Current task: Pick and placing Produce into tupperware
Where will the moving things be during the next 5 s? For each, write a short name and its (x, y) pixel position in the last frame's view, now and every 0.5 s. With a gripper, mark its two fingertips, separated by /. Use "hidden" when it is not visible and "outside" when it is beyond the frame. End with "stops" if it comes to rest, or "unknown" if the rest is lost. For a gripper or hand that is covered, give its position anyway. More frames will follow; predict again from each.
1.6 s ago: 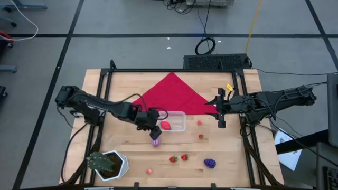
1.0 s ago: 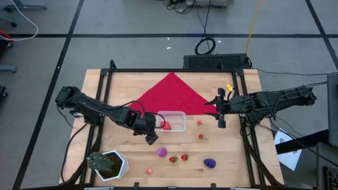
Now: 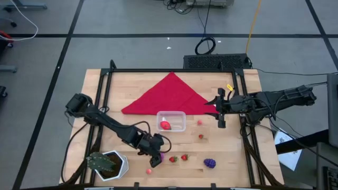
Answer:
purple toy onion: (160, 156) (160, 155) (161, 155) (164, 155) (168, 156) (168, 156) (169, 156) (169, 154) stops
robot's left gripper: (158, 151)/(162, 159) (157, 151)/(161, 159) (156, 150)/(161, 156) (156, 152)/(162, 158) (160, 152)/(165, 158) (163, 152)/(167, 159) (164, 151)/(168, 158) (164, 150)/(169, 157) (166, 150)/(170, 157) stops
robot's right gripper: (204, 112)/(204, 105) (204, 112)/(204, 105) (204, 112)/(204, 105) (204, 112)/(204, 105) (204, 112)/(204, 105) (204, 112)/(204, 105) (203, 112)/(204, 105) (203, 112)/(204, 105) (203, 112)/(204, 105) (201, 114)/(201, 106) (198, 115)/(198, 108)

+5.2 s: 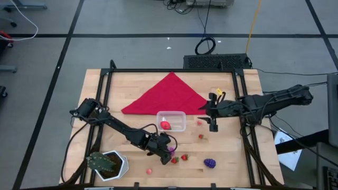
robot's right gripper: (197, 118)/(197, 111) (193, 139)/(192, 132) (193, 147)/(193, 146) (185, 155)/(185, 155) (181, 156)/(181, 156) (177, 151)/(177, 151) stops

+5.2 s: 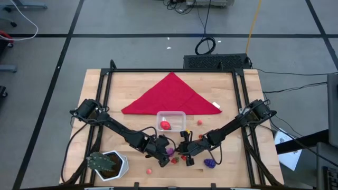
purple toy onion: (170, 152) (170, 152) (170, 152) (170, 152) (170, 152) (170, 151) (170, 151) (170, 151) (170, 151) (170, 148) (170, 133)
robot's left gripper: (165, 150)/(169, 157) (165, 150)/(169, 157) (166, 150)/(170, 157) (166, 149)/(170, 156) (167, 151)/(171, 158) (167, 150)/(171, 158) (168, 151)/(171, 157) (168, 151)/(171, 157) (168, 151)/(171, 156) (168, 150)/(171, 156) (169, 129)/(172, 136)
robot's right gripper: (174, 150)/(174, 150) (174, 150)/(174, 150) (174, 150)/(174, 150) (173, 150)/(173, 150) (173, 150)/(173, 150) (173, 150)/(173, 150) (173, 150)/(173, 150) (173, 150)/(173, 150) (176, 144)/(176, 144) (185, 137)/(185, 137) (187, 136)/(187, 136)

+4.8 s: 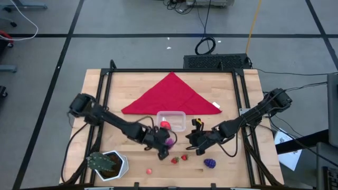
purple toy onion: (169, 142) (172, 120) (168, 116) (167, 117) (165, 118) (164, 119) stops
robot's left gripper: (168, 141)/(171, 148) (169, 119)/(173, 125) (166, 114)/(170, 121) (161, 112)/(165, 118) (161, 114)/(165, 120) (162, 117)/(165, 123) (161, 116)/(164, 122) (161, 116)/(164, 122) stops
robot's right gripper: (186, 136)/(186, 136) (189, 134)/(189, 134) (189, 129)/(189, 129) (185, 130)/(185, 130) (185, 125)/(185, 125) (187, 123)/(187, 123) stops

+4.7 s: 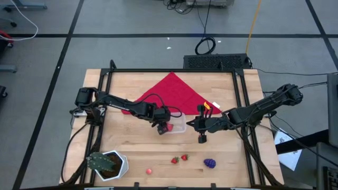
robot's left gripper: (162, 116)/(165, 124) (161, 116)/(165, 125) (164, 116)/(168, 124) (164, 112)/(168, 122) (154, 102)/(157, 113) (151, 102)/(154, 112) stops
robot's right gripper: (187, 123)/(187, 123) (187, 123)/(187, 123) (187, 123)/(187, 123) (188, 124)/(188, 124) (196, 137)/(196, 137) (199, 133)/(198, 127) (200, 128)/(200, 121) (200, 127)/(199, 120) stops

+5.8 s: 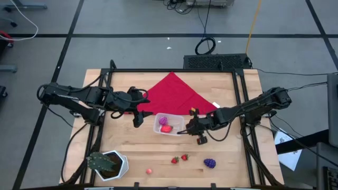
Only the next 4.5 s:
robot's right gripper: (188, 129)/(188, 127) (181, 124)/(180, 122) (178, 124)/(178, 121) (177, 123)/(176, 121) (176, 125)/(176, 122) (177, 122)/(176, 120) stops

